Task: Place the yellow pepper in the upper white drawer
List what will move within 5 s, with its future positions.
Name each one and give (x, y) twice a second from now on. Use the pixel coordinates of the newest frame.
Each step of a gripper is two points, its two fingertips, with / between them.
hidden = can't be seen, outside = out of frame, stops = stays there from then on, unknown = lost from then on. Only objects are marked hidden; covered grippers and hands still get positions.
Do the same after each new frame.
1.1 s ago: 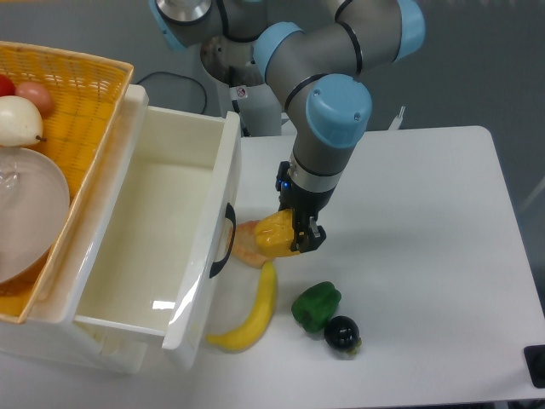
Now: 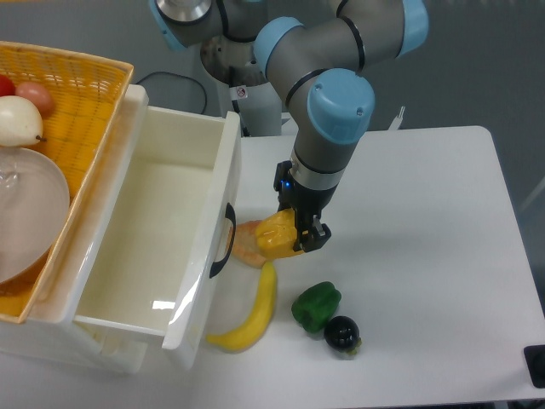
yellow pepper: (280, 233) (279, 236) (284, 222) (271, 201) (259, 179) (217, 169) (181, 170) (175, 184) (178, 260) (155, 300) (156, 300)
gripper: (298, 241)/(289, 222) (296, 243)/(284, 224) (298, 227)/(283, 210) (317, 200)/(299, 183) (284, 177)/(263, 161) (236, 172)/(213, 156) (198, 177)/(173, 157) (197, 186)/(169, 163) (210, 192)/(164, 154) (229, 204)/(182, 168) (266, 219)/(224, 184)

